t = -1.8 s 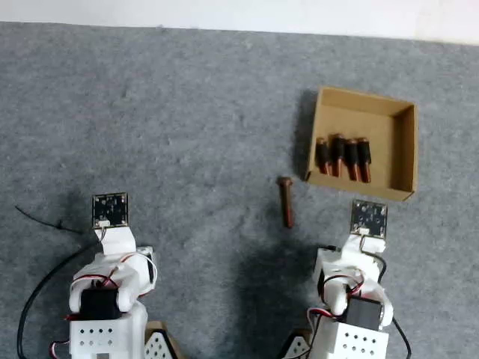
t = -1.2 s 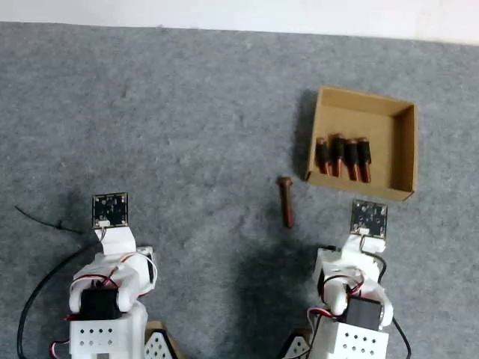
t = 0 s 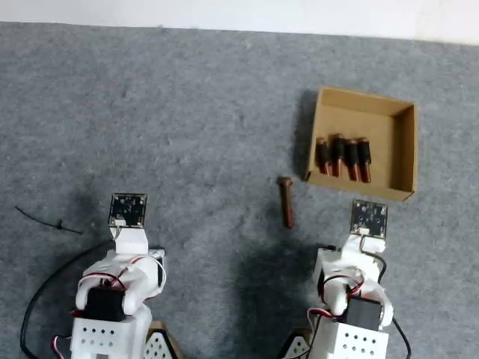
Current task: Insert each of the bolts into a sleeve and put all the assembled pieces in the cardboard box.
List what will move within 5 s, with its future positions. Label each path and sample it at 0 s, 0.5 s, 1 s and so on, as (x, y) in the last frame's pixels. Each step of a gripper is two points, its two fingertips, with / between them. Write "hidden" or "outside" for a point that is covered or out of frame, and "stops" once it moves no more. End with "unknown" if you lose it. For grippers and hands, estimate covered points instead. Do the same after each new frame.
left gripper: (129, 264)/(137, 265) (145, 227)/(152, 233) (161, 190)/(167, 201) (208, 168)/(220, 179) (262, 182)/(281, 188) (276, 195)/(296, 201) (279, 199)/(299, 207) (279, 201)/(299, 209) (281, 200)/(300, 208) (286, 200)/(301, 205) (287, 200)/(299, 204)
right gripper: (346, 264)/(358, 266) (346, 264)/(358, 266) (346, 264)/(358, 266) (346, 264)/(358, 266) (356, 265)/(368, 268) (365, 266)/(377, 271) stops

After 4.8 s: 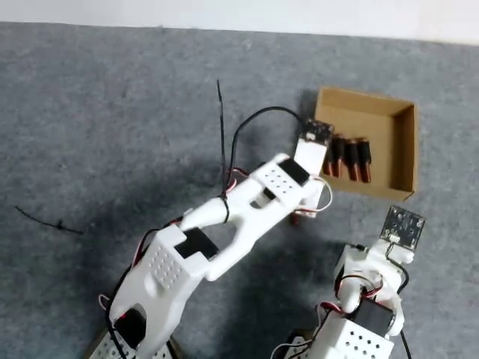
copper-colored bolt: (293, 200) (290, 200) hidden hidden (210, 147) (213, 152) (218, 159) (224, 167) (214, 162) (219, 163) (225, 171)
black sleeve: hidden hidden hidden hidden (270, 187) (262, 190) (248, 194) (234, 199) stops
left gripper: (288, 200)/(300, 203) (284, 200)/(296, 204) (259, 195)/(271, 199) (237, 176)/(249, 178) (215, 157)/(227, 158) (209, 153)/(222, 154) (213, 159)/(227, 161) (217, 165)/(232, 168) (208, 162)/(224, 162) (213, 162)/(228, 163) (219, 172)/(234, 174)
right gripper: (367, 268)/(379, 272) (367, 268)/(379, 272) (367, 268)/(379, 272) (323, 230)/(336, 231) (279, 193)/(293, 189) (253, 181)/(268, 176) (238, 186)/(253, 180) (224, 191)/(239, 185) (222, 190)/(234, 182) (222, 190)/(236, 182) (224, 192)/(239, 184)

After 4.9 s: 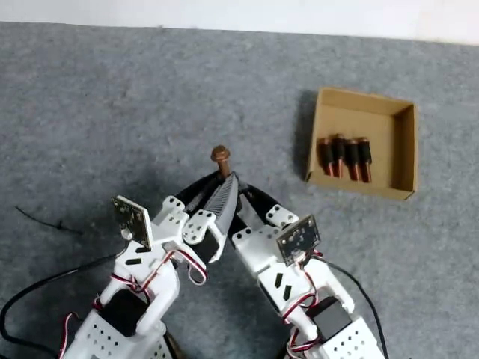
copper-colored bolt: (225, 171) (225, 171) hidden (240, 195) (281, 176) (332, 151) (378, 115) hidden hidden hidden hidden
black sleeve: (234, 200) (234, 200) (235, 201) (240, 197) (281, 178) (332, 152) (378, 114) hidden hidden hidden hidden
left gripper: (219, 172)/(234, 174) (219, 172)/(234, 174) (209, 168)/(238, 172) (183, 155)/(216, 152) (181, 155)/(216, 154) (183, 160)/(218, 160) stops
right gripper: (224, 192)/(239, 184) (224, 192)/(239, 184) (224, 195)/(241, 187) (228, 191)/(246, 182) (271, 170)/(290, 166) (322, 145)/(341, 145) (367, 111)/(385, 114) (370, 132)/(387, 135) (366, 138)/(386, 141) (361, 126)/(386, 131) (340, 144)/(368, 148)

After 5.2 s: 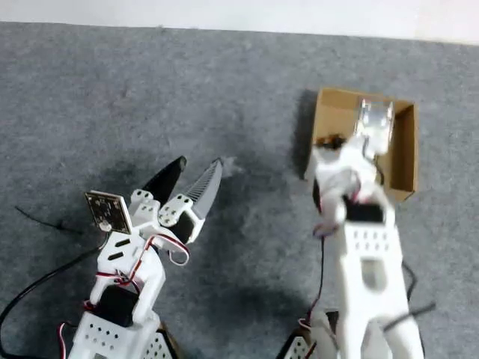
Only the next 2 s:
left gripper: (183, 157)/(220, 159) (133, 163)/(168, 154) (131, 216)/(156, 225) (116, 251)/(149, 248) (114, 252)/(147, 248)
right gripper: (327, 159)/(357, 162) (314, 187)/(345, 190) (312, 206)/(343, 210) (307, 244)/(340, 253) (307, 246)/(340, 255)

